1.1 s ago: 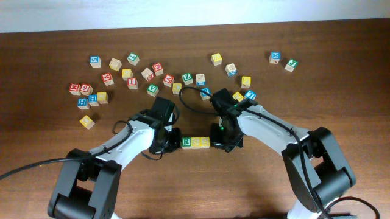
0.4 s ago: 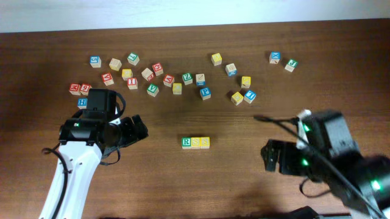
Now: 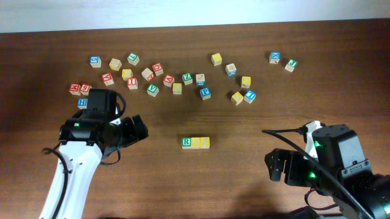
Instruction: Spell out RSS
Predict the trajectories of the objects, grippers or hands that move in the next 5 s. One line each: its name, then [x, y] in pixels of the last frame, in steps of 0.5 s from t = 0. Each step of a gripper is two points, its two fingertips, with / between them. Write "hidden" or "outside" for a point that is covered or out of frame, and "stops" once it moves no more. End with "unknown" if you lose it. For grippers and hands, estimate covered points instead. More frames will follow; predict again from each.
robot's left gripper: [115, 144]/[144, 130] [115, 144]/[144, 130] [115, 144]/[144, 130] [115, 144]/[144, 130] [115, 144]/[144, 130] [115, 144]/[144, 130] [115, 144]/[144, 130] [115, 144]/[143, 130] [113, 145]/[145, 146] [115, 135]/[148, 144] [96, 139]/[129, 138]
robot's right gripper: [266, 158]/[300, 162] [280, 144]/[314, 144] [269, 135]/[300, 129] [272, 132]/[303, 130] [274, 133]/[306, 130] stops

